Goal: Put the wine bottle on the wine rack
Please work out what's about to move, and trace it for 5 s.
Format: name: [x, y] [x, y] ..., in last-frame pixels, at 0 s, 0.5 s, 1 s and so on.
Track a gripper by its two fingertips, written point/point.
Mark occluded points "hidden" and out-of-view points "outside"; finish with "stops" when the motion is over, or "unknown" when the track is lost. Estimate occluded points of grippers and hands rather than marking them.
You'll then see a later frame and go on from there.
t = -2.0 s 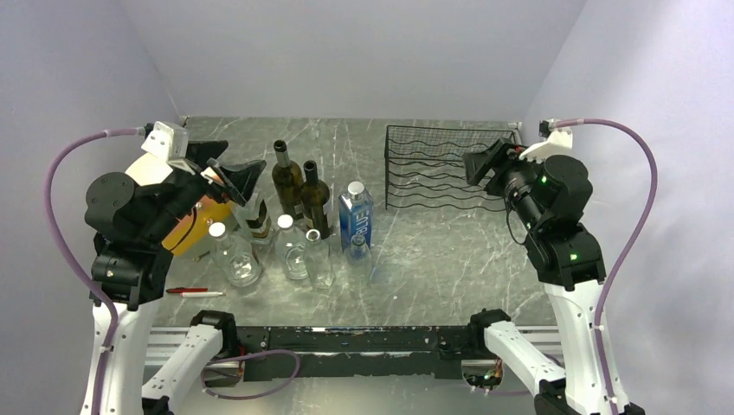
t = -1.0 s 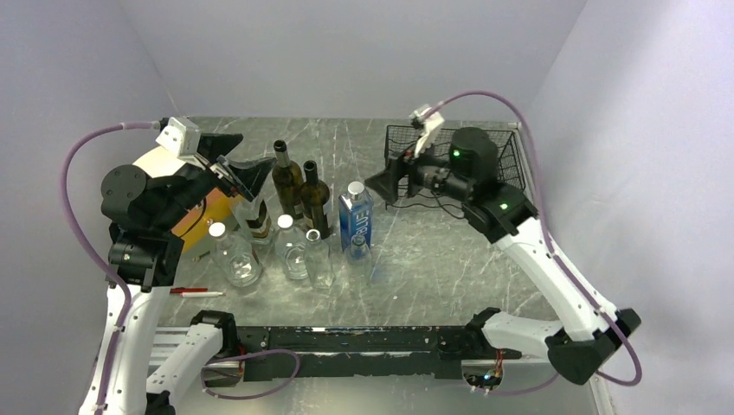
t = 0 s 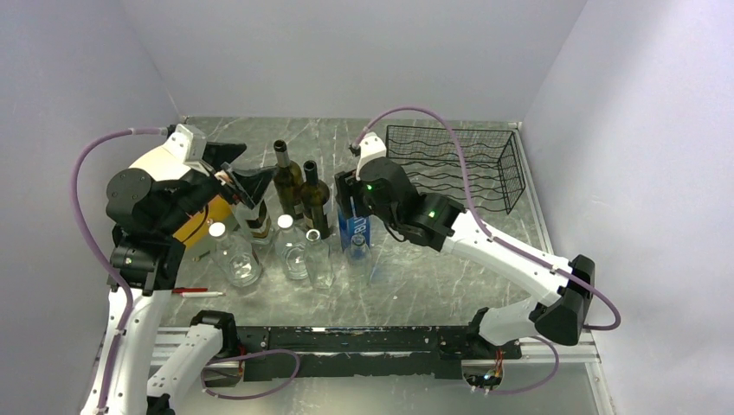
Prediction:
blue square bottle: [356, 221] [356, 221] [370, 219] [388, 184] [396, 173] [402, 164] [411, 157] [411, 155] [398, 174] [398, 183] [397, 184]
robot's left gripper: [246, 145]/[276, 166] [256, 146]/[283, 167] [273, 140]/[295, 164] [350, 142]/[367, 174] [375, 153]/[387, 187] [391, 156]/[399, 188] [398, 154]/[404, 181] [384, 134]/[389, 161] [392, 151]/[390, 171] [397, 165]/[394, 180] [397, 165]/[393, 180]
robot's right gripper: [338, 198]/[362, 188] [342, 210]/[366, 199] [355, 200]/[378, 190] [393, 162]/[418, 160] [410, 150]/[435, 152] [412, 140]/[437, 143] [418, 144]/[446, 147] [454, 164]/[486, 158] [431, 169]/[469, 159] [408, 214]/[442, 201] [408, 220]/[433, 210]

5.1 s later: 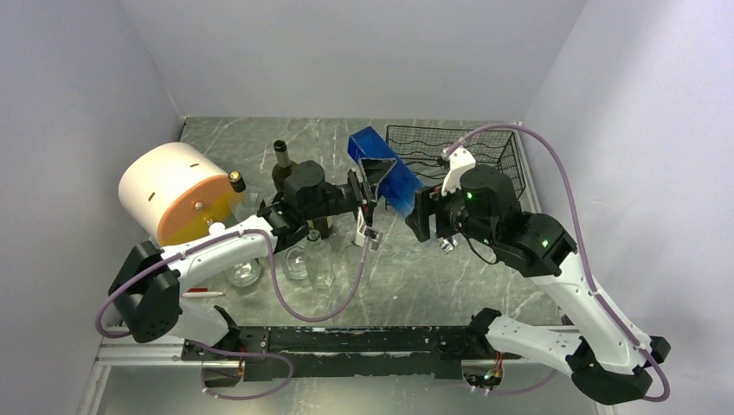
blue square bottle: [397, 183] [398, 179] [410, 199] [422, 220] [425, 227] [420, 224] [416, 210] [411, 200] [405, 193] [401, 188] [400, 187]
robot's left gripper: [397, 164]/[393, 179] [399, 155]/[394, 175] [396, 130]/[396, 165] [342, 100]/[377, 133] [339, 147]/[369, 160] [341, 164]/[369, 173] [337, 164]/[365, 174] stops
robot's right gripper: [407, 219]/[434, 209] [407, 214]/[430, 204] [420, 204]/[445, 201] [433, 243]/[457, 240] [422, 261]/[445, 259] [414, 249]/[436, 250] [405, 238]/[426, 240] [402, 219]/[421, 222] [394, 216]/[412, 219] [391, 211]/[409, 214] [388, 185]/[414, 192]

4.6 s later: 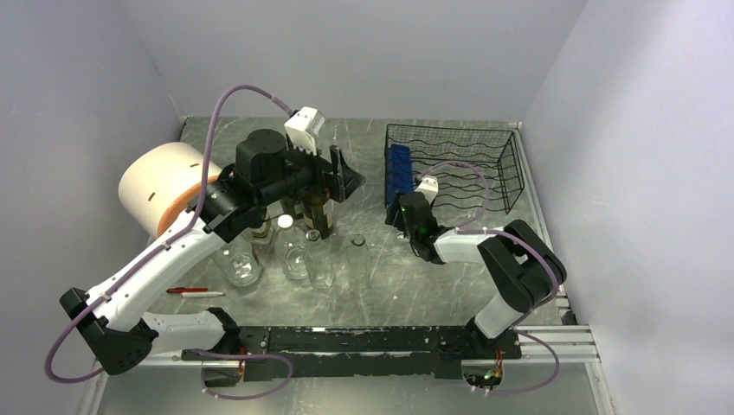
clear glass bottle: [359, 264] [359, 264] [359, 264] [359, 264] [362, 257] [368, 242] [374, 227] [381, 201] [382, 209] [382, 210] [377, 194]
robot's left gripper: [334, 167]/[364, 178] [333, 167]/[363, 178] [314, 169]/[344, 187] [310, 168]/[339, 189] [305, 152]/[337, 171] [307, 152]/[339, 170] [320, 157]/[350, 177] [357, 178]/[374, 210] [373, 197]/[380, 231] [376, 210]/[378, 234] [370, 184]/[376, 211]
robot's right gripper: [390, 209]/[408, 213] [394, 184]/[421, 191] [424, 188]/[449, 193] [392, 212]/[409, 200] [350, 249]/[361, 228] [351, 243]/[355, 234] [375, 206]/[383, 199] [397, 171]/[407, 167] [397, 185]/[406, 177] [389, 194]/[396, 184] [398, 202]/[417, 176]

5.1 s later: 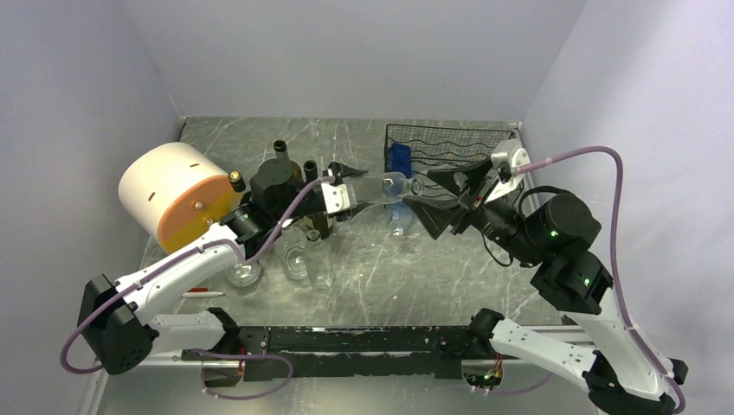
clear glass bottle: [375, 188] [390, 179] [385, 179] [385, 178] [404, 167] [437, 181] [452, 208] [449, 225] [442, 219] [439, 207] [436, 195]
robot's left gripper: [369, 174]/[374, 200] [376, 150]/[378, 174] [382, 152]/[380, 171] [382, 151]/[380, 169] [377, 148]/[382, 186] [341, 141]/[368, 172] [349, 147]/[377, 160] [366, 171]/[391, 180] [372, 173]/[394, 184] [369, 169]/[390, 183] [363, 168]/[385, 184]
robot's right gripper: [403, 195]/[425, 171] [414, 172]/[440, 160] [384, 191]/[411, 180] [382, 197]/[402, 189] [399, 187]/[422, 181] [437, 191]/[460, 190] [443, 222]/[465, 225] [441, 244]/[461, 250] [430, 230]/[448, 237] [427, 216]/[445, 221] [425, 201]/[442, 205]

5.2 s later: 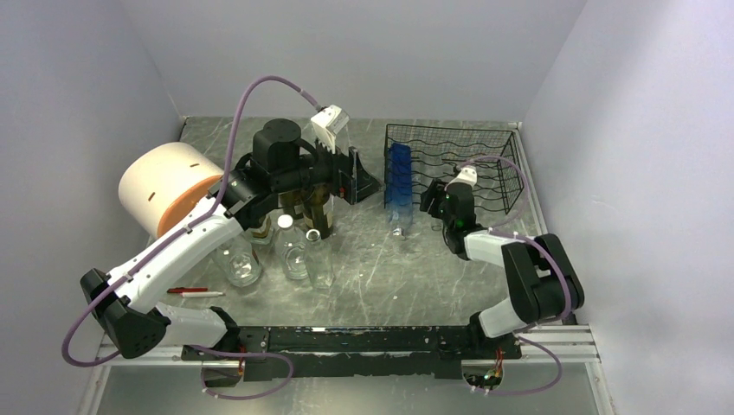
clear glass bottle: [319, 263] [319, 263] [319, 263] [319, 263] [319, 263] [319, 263] [319, 263] [320, 261] [333, 252] [359, 231] [375, 217]
robot's left gripper: [361, 169]/[384, 185] [359, 170]/[382, 187] [355, 170]/[379, 186] [346, 160]/[373, 177] [306, 135]/[341, 152] [285, 127]/[324, 142] [275, 126]/[316, 140] [274, 131]/[314, 145] [281, 138]/[319, 153] [312, 160]/[342, 184] [355, 195]/[370, 227]
robot's right gripper: [424, 195]/[441, 199] [420, 194]/[436, 197] [422, 189]/[444, 194] [432, 189]/[454, 195] [400, 194]/[418, 189] [338, 244]/[347, 222] [307, 251]/[317, 228] [305, 245]/[310, 234] [324, 228]/[330, 218] [368, 208]/[378, 202] [392, 188]/[404, 186]

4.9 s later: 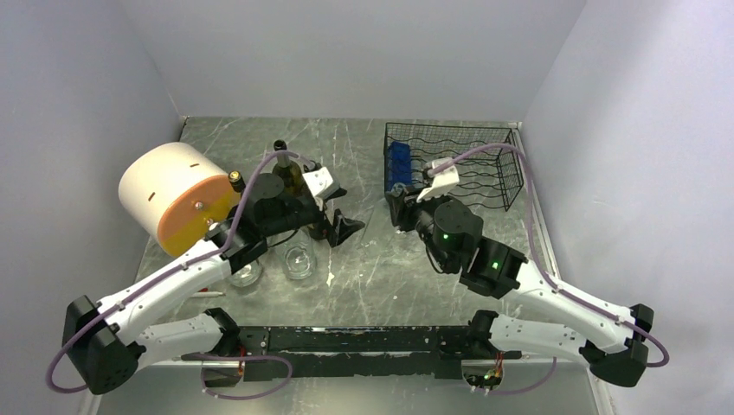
clear glass bottle: [375, 218] [376, 213] [377, 204] [384, 198] [400, 190] [401, 191] [400, 193] [401, 190] [421, 175] [456, 183] [476, 197]
robot's left gripper: [347, 192]/[363, 223] [367, 196]/[381, 228] [380, 206]/[387, 226] [377, 195]/[384, 219] [400, 164]/[399, 187] [411, 178]/[403, 194] [411, 181]/[403, 197] [407, 180]/[399, 197] [412, 168]/[404, 201] [401, 176]/[411, 215] [372, 200]/[397, 216]
robot's right gripper: [388, 192]/[400, 189] [394, 186]/[405, 184] [393, 179]/[404, 178] [409, 180]/[434, 179] [419, 193]/[445, 187] [417, 211]/[446, 203] [400, 227]/[429, 218] [397, 224]/[419, 218] [415, 208]/[438, 205] [446, 202]/[468, 205] [464, 219]/[486, 228]

